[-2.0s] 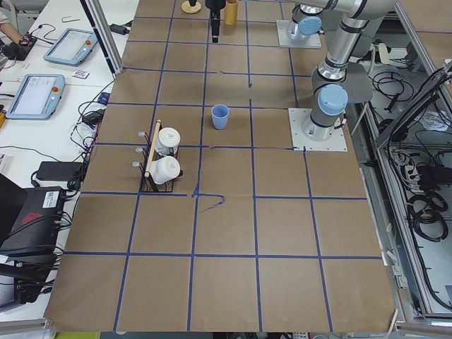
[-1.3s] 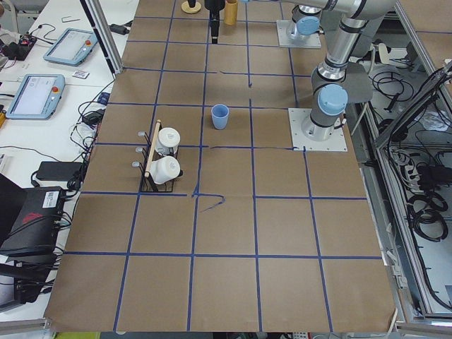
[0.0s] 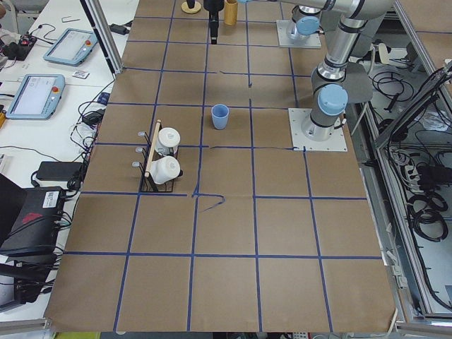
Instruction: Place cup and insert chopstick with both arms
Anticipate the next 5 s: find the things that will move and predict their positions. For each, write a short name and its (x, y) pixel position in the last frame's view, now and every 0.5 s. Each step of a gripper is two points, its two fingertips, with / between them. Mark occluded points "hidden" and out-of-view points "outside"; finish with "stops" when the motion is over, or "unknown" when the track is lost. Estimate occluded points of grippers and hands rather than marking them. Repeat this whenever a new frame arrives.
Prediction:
light blue cup: (220, 117) (220, 117) (220, 117) (220, 116) (218, 116) (218, 103) (223, 70) (240, 63) (249, 62) stops
robot's left gripper: (214, 45)/(214, 32) (211, 55)/(211, 42) (208, 90)/(209, 77) (216, 110)/(218, 97) (217, 111)/(218, 107) (216, 99)/(216, 98) (222, 58)/(222, 57) (242, 52)/(241, 52) (245, 57)/(244, 57) (244, 61)/(242, 58) (237, 50)/(230, 39)

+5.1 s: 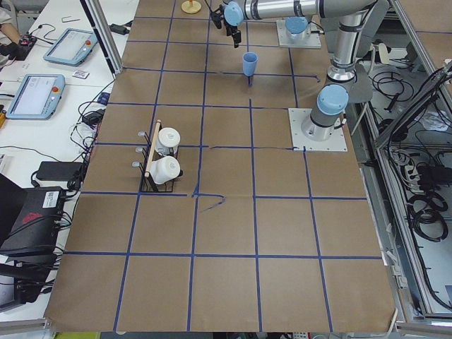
pink chopstick: hidden hidden hidden hidden hidden hidden hidden hidden (232, 37) (237, 38) (242, 41)
robot's left gripper: (235, 48)/(228, 37) (220, 37)/(217, 24) (210, 40)/(210, 25) (209, 42)/(210, 27) stops
robot's right gripper: outside outside outside outside outside outside (216, 1)/(215, 0) (223, 19)/(223, 19) (230, 21)/(230, 20) (234, 23)/(234, 23) (236, 26)/(236, 25)

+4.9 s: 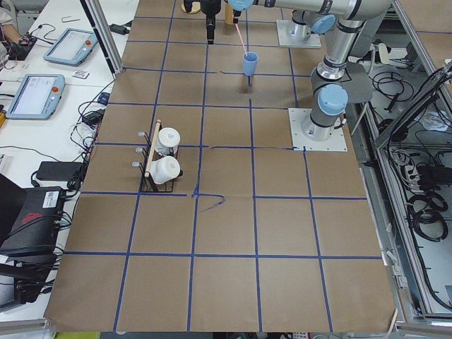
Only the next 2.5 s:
pink chopstick: (242, 40) (243, 46) (244, 53) stops
robot's right gripper: (236, 26)/(236, 25) (238, 30)/(238, 29) (238, 32)/(237, 25) (233, 25)/(232, 15) (228, 12)/(227, 3) outside

